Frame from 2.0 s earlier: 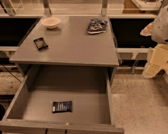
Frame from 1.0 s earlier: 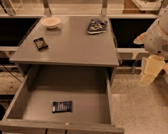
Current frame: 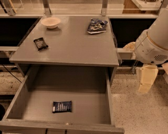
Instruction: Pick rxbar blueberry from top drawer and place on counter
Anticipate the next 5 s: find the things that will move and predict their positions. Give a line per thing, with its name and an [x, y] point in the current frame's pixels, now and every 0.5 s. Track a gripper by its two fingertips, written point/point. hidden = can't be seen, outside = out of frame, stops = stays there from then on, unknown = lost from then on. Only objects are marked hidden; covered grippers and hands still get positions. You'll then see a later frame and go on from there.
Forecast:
robot gripper with tan fingers: [141, 94]/[123, 49] [133, 96]/[117, 51] [121, 100]/[106, 57] [120, 100]/[107, 57] [118, 100]/[107, 57] [114, 99]/[106, 57] [111, 99]/[106, 58] [107, 102]/[101, 62] [105, 103]/[99, 64] [103, 105]/[98, 66] [97, 108]/[95, 70]

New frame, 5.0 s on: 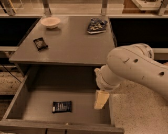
robot gripper with tan fingers: [97, 108]/[95, 70] [93, 112]/[91, 72] [86, 117]/[83, 75] [80, 113]/[79, 73] [76, 110]/[75, 72] [74, 112]/[73, 76] [73, 113]/[73, 77] [71, 113]/[71, 78] [67, 112]/[67, 79] [66, 113]/[67, 80] [65, 115]/[66, 82]

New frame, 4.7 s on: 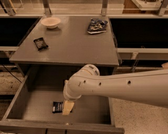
blue rxbar snack bar: [62, 107] [62, 107] [62, 107] [62, 107] [62, 107] [62, 107] [62, 106] [63, 106] [63, 106] [63, 106] [65, 103]
robot gripper with tan fingers: [65, 115]/[66, 81] [64, 115]/[65, 82] [63, 116]/[64, 84] [61, 118]/[63, 86] [62, 120]/[63, 88] [62, 119]/[63, 90] [60, 115]/[62, 96] [59, 111]/[61, 101] [59, 111]/[61, 101] [60, 111]/[62, 101] [61, 109]/[63, 98]

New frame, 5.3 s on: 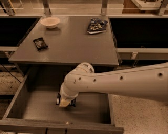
blue rxbar snack bar: [66, 100] [70, 97] [73, 95] [93, 92] [99, 91] [93, 86] [86, 78] [88, 73] [90, 67] [95, 63] [100, 59]
robot gripper with tan fingers: [62, 106]/[65, 96] [66, 103]/[69, 93] [69, 100]/[72, 90] [89, 97]/[93, 87] [94, 96]/[99, 86] [87, 91]/[92, 82] [80, 83]/[84, 73] [82, 78]/[86, 68] [83, 72]/[87, 63] [88, 68]/[93, 58] [93, 64]/[98, 54]

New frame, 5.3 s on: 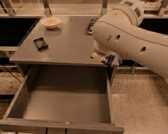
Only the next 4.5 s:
blue rxbar snack bar: [103, 57] [100, 55] [94, 52] [88, 50] [86, 49] [82, 51] [79, 53] [77, 53] stops
robot gripper with tan fingers: [97, 61]/[101, 51] [93, 59]/[98, 49] [88, 56]/[92, 47] [82, 54]/[85, 44] [81, 53]/[83, 43] [77, 56]/[80, 46] [74, 57]/[77, 47] [72, 58]/[75, 48] stops

